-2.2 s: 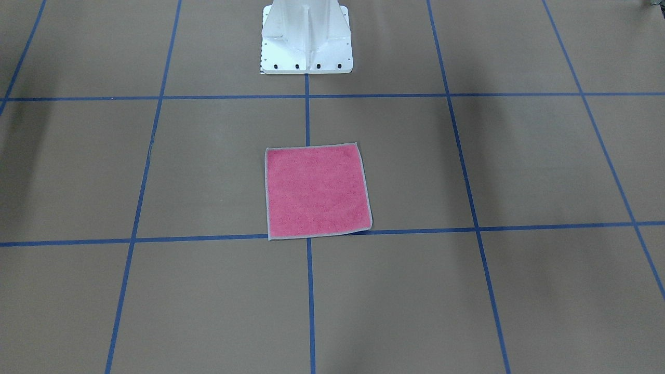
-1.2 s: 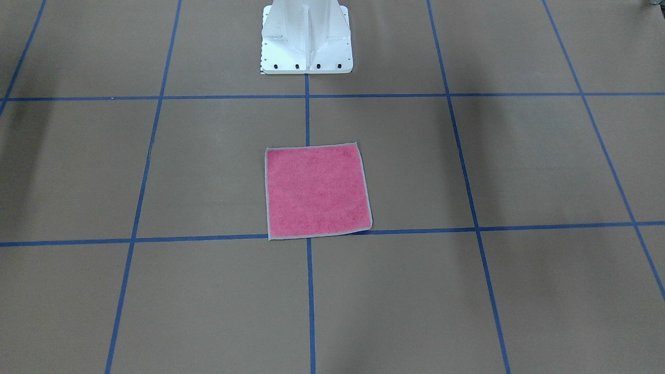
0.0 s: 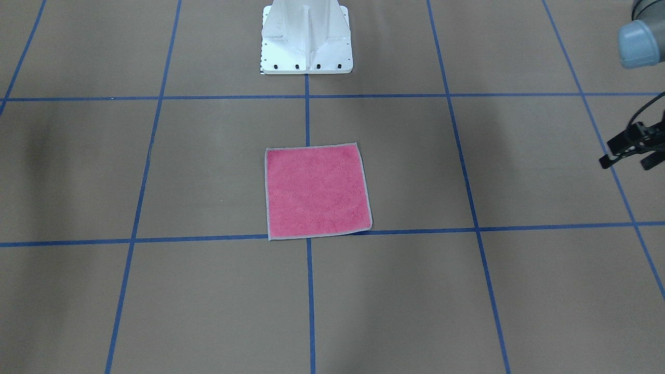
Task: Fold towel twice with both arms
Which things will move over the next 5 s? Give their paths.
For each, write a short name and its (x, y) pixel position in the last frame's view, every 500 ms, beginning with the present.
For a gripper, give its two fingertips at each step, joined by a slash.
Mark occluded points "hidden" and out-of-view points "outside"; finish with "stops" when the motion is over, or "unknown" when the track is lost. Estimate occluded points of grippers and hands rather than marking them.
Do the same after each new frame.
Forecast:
robot's left gripper: (639, 167)/(601, 165) (521, 164)/(489, 167) (424, 150)/(396, 158) (376, 136)/(348, 143) (369, 136)/(341, 143) (365, 140)/(338, 148) stops
robot's right gripper: outside (68, 182)/(33, 182) (150, 174)/(120, 172) (223, 159)/(194, 161) (244, 149)/(215, 151) (266, 145)/(237, 149) (275, 148)/(248, 150) (284, 153)/(260, 155) (279, 156)/(266, 157) (273, 157)/(270, 157) (271, 156)/(270, 156)

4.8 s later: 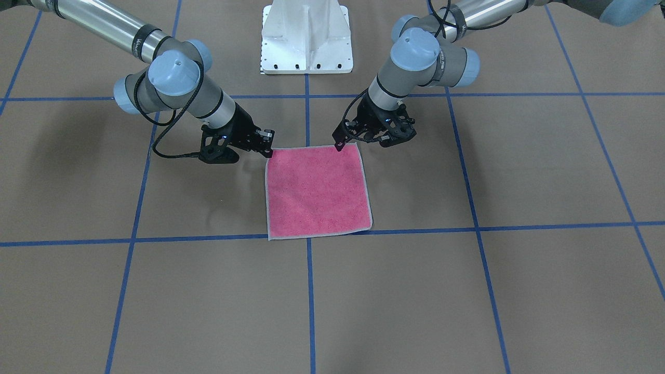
robot's left gripper: (364, 142)/(337, 149) (360, 148)/(335, 154) (356, 151)/(341, 155) (356, 151)/(343, 154) (351, 152)/(346, 153) (346, 146)/(346, 146) (344, 144)/(343, 144) (344, 144)/(344, 144) (348, 143)/(348, 143) (352, 150)/(352, 150) (359, 159)/(359, 159)
robot's right gripper: (272, 156)/(270, 156) (271, 156)/(271, 156) (271, 156)/(271, 156) (272, 156)/(271, 156) (271, 156)/(271, 156) (271, 156)/(271, 156) (272, 150)/(271, 150) (270, 151)/(270, 151) (268, 154)/(268, 154) (262, 164)/(261, 164) (266, 172)/(265, 172)

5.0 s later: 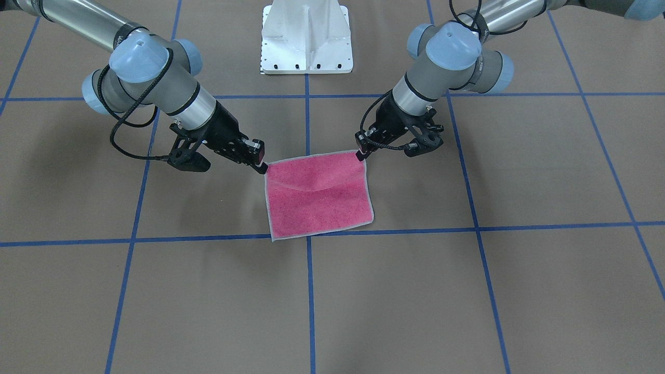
pink and grey towel: (318, 194) (318, 197) (319, 200) (319, 203) (321, 207) stops
robot's left gripper: (358, 159)/(358, 159) (362, 165)/(362, 165) (361, 167)/(361, 167) (360, 173)/(360, 173) (364, 182)/(364, 182) (362, 189)/(362, 189) (365, 194)/(365, 194) (367, 196)/(367, 196) (369, 198)/(368, 198) (367, 197)/(367, 197) (363, 197)/(363, 197)
robot's right gripper: (266, 172)/(265, 172) (265, 180)/(264, 180) (264, 187)/(264, 187) (265, 192)/(265, 192) (271, 198)/(271, 198) (274, 204)/(274, 204) (271, 206)/(271, 206) (268, 210)/(267, 210) stops

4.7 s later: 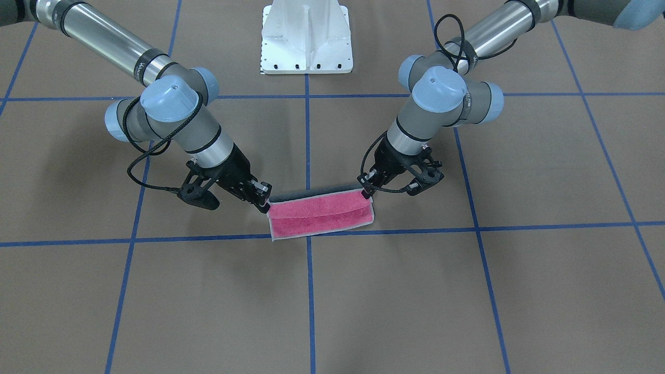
robot's left gripper: (365, 197)/(365, 197) (363, 197)/(363, 197) (366, 199)/(365, 199) (374, 198)/(363, 203) (385, 193)/(359, 205) (382, 192)/(359, 202) (376, 191)/(356, 200) (376, 188)/(350, 199) (366, 192)/(339, 204) stops
robot's right gripper: (267, 212)/(267, 212) (269, 211)/(269, 211) (269, 211)/(269, 211) (272, 213)/(264, 211) (279, 213)/(251, 206) (281, 209)/(252, 203) (280, 209)/(251, 203) (279, 210)/(250, 204) (273, 212)/(244, 206) (263, 217)/(234, 211) (259, 219)/(230, 212)

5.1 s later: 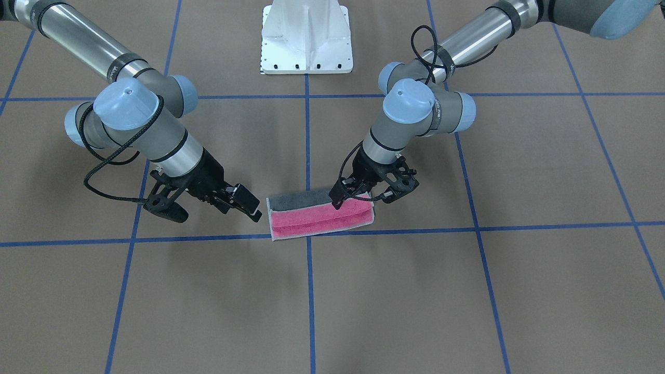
robot's left gripper: (362, 195)/(335, 207) (354, 200)/(328, 212) (353, 203)/(326, 215) (349, 211)/(322, 223) (350, 219)/(322, 232) (346, 227)/(319, 241) (353, 237)/(324, 252) (365, 237)/(333, 250) (391, 229)/(359, 239) (402, 229)/(371, 238) (406, 230)/(375, 240)
robot's right gripper: (259, 219)/(230, 212) (256, 220)/(227, 213) (255, 221)/(226, 213) (254, 221)/(225, 213) (254, 221)/(225, 214) (244, 223)/(215, 215) (242, 219)/(213, 212) (261, 206)/(231, 203) (272, 202)/(239, 205) (282, 202)/(249, 206) (286, 204)/(256, 208)

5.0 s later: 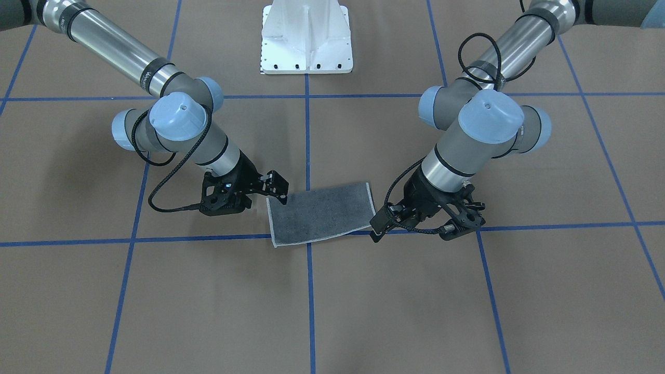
pink and grey towel: (321, 215) (321, 215) (321, 215) (321, 215) (321, 215) (321, 215) (317, 213) (297, 204) (276, 194) (288, 176) (298, 156)
robot's right gripper: (286, 204)/(256, 208) (286, 206)/(259, 209) (285, 207)/(264, 210) (283, 208)/(265, 210) (283, 206)/(266, 208) (278, 207)/(270, 208) (268, 209)/(268, 209) (244, 202)/(244, 202) (247, 165)/(247, 165) (283, 125)/(283, 125) (303, 105)/(302, 105)

